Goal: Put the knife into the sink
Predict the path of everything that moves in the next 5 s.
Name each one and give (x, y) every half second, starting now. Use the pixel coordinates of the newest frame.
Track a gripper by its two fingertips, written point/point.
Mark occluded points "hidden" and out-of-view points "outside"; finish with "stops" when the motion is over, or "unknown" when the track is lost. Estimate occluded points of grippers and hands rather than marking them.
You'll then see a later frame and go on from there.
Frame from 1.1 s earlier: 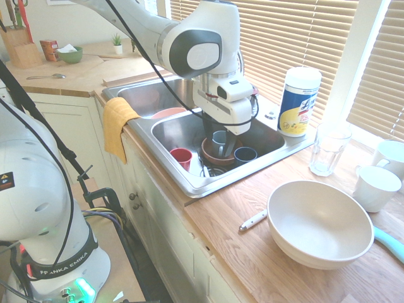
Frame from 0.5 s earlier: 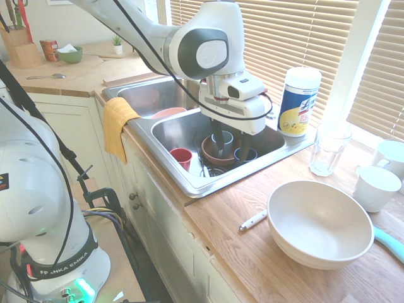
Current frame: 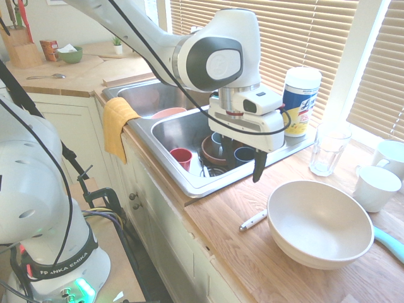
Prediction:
white-handled knife: (272, 211) (272, 211) (272, 211) (272, 211) (272, 211) (272, 211) (271, 209) (274, 192) (251, 142) (227, 128) (223, 145)
large cream bowl: (320, 224) (320, 224) (324, 226) (333, 228) (337, 228) stops
gripper: (256, 178)/(233, 166) (255, 199)/(232, 184) (258, 216)/(234, 197) (257, 226)/(237, 202) (261, 228)/(241, 204) (260, 225)/(244, 207) (256, 221)/(248, 211) (253, 212)/(251, 210) (244, 147)/(242, 146) (211, 133)/(210, 132) (211, 150)/(210, 149)

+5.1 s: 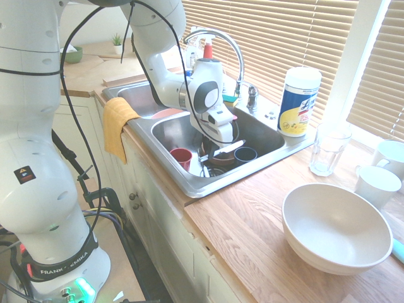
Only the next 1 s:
white-handled knife: (223, 150) (220, 161) (220, 163)
gripper: (211, 155)/(210, 154) (210, 165)/(209, 164) (210, 166)/(210, 165)

